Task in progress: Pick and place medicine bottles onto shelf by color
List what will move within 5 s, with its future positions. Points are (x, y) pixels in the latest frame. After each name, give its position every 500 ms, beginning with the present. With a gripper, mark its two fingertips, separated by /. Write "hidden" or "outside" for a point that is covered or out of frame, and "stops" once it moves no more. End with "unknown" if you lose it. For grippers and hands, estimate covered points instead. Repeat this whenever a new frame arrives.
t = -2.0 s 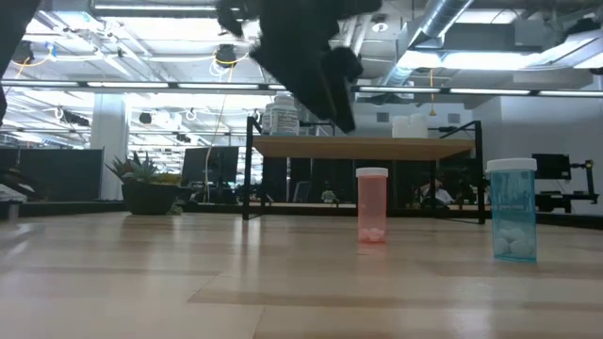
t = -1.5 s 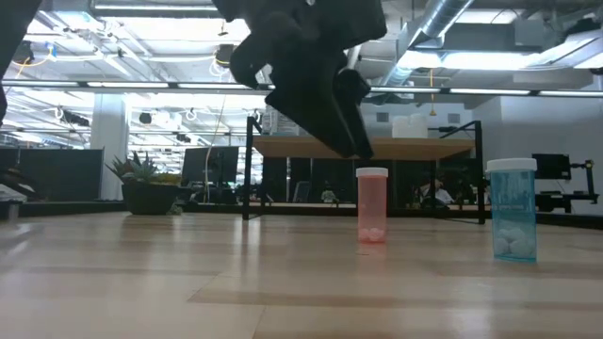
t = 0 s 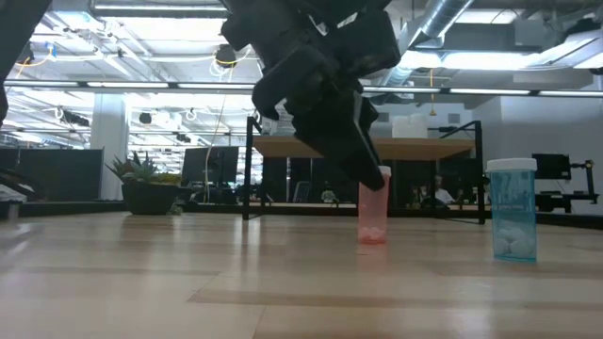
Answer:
pink pill bottle: (374, 205) (385, 105) (356, 105) (344, 120) (344, 126) stops
robot's left gripper: (383, 184)/(379, 185) (391, 92)/(389, 88) (358, 91)/(359, 91) (344, 115)/(345, 115) (347, 117)/(348, 117) (346, 117)/(348, 117) (353, 97)/(355, 96) (325, 57)/(325, 50) (285, 45)/(280, 31) (237, 9)/outside (216, 39)/(204, 21)

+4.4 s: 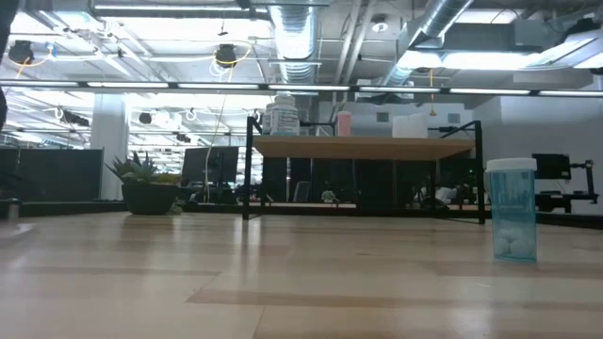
yellow pill bottle: hidden hidden hidden hidden hidden hidden hidden (558, 61) (435, 78) (389, 102) (374, 120)
robot's left gripper: (246, 7)/outside (219, 31)/(206, 12) (219, 43)/(209, 24) (226, 42)/(218, 25) (226, 42)/(218, 25) (226, 42)/(218, 25) (227, 42)/(217, 25) (227, 42)/(217, 25) (230, 41)/(221, 24) (240, 48)/(238, 32) (243, 57)/(244, 43)
robot's right gripper: outside outside outside outside outside outside outside outside/(596, 69) (410, 70)/(409, 78) (374, 99)/(375, 102) (366, 123)/(367, 125)

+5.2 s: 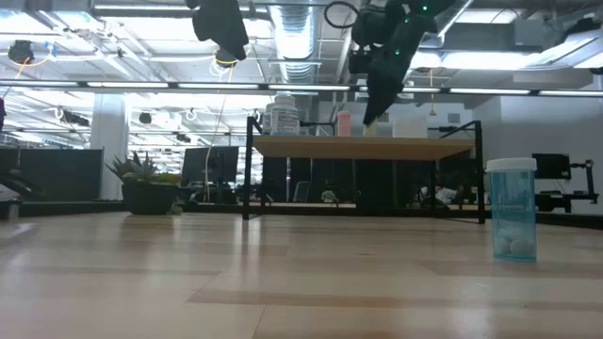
blue pill bottle: (514, 210) (514, 210) (514, 210) (514, 210) (514, 210) (514, 210) (514, 210) (514, 210) (514, 210) (500, 193) (438, 119)
robot's right gripper: (364, 124)/(364, 125) (360, 122)/(361, 124) (356, 104)/(358, 108) (404, 64)/(404, 76) (496, 16)/(489, 47) outside/(601, 102) outside/(580, 184) (584, 206)/(489, 214) (536, 189)/(454, 201) (520, 178)/(477, 189) (431, 68)/(416, 78)

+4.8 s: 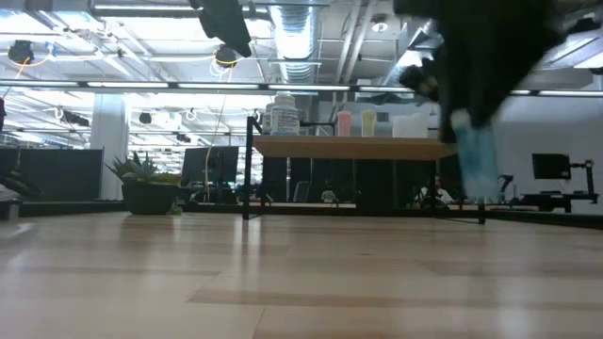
blue pill bottle: (476, 156) (382, 62) (360, 101) (358, 111) (358, 116) (358, 119) (359, 124) stops
robot's right gripper: (473, 128)/(457, 135) (379, 41)/(372, 47) (354, 89)/(351, 92) (353, 100)/(351, 102) (354, 105)/(352, 108) (355, 104)/(351, 108) (359, 106)/(354, 110) (369, 74)/(366, 80) (425, 53)/(425, 60) (385, 69)/(387, 77) (347, 52)/(355, 73)

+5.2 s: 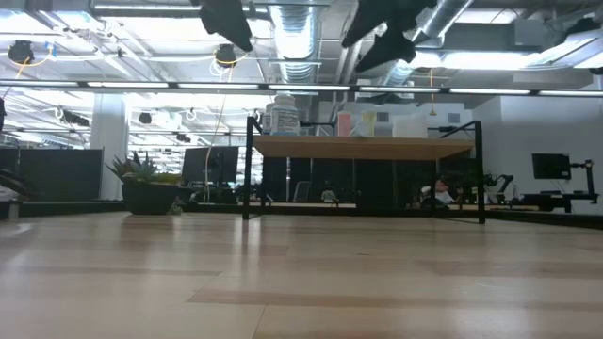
robot's left gripper: (249, 51)/(248, 39) outside outside (196, 2)/outside stops
robot's right gripper: (342, 47)/(355, 71) (333, 25)/(348, 55) (343, 62)/(372, 78) (330, 92)/(361, 99) (333, 97)/(364, 103) (344, 109)/(375, 111) (344, 112)/(374, 113) (345, 108)/(374, 109) (349, 118)/(378, 116) (353, 130)/(382, 126) (347, 130)/(375, 126)

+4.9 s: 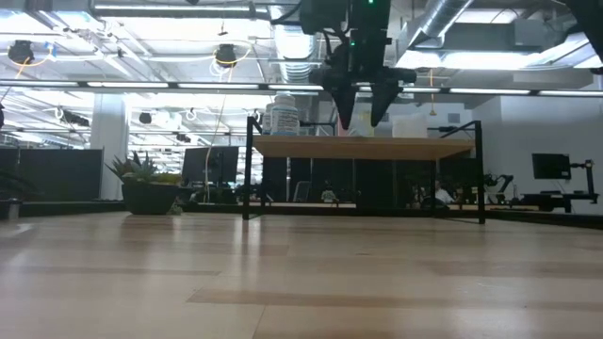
blue pill bottle: (361, 127) (359, 127) (358, 127) (358, 127) (357, 127) (355, 126) (356, 126) (357, 126) (358, 126) (358, 118) (357, 110)
robot's right gripper: (346, 130)/(374, 126) (349, 132)/(373, 130) (354, 134)/(368, 134) (360, 134)/(368, 134) (351, 99)/(372, 101) (336, 112)/(370, 115) (343, 129)/(376, 128) (350, 131)/(382, 128) (355, 131)/(377, 130) (361, 131)/(372, 130) (369, 120)/(379, 119)

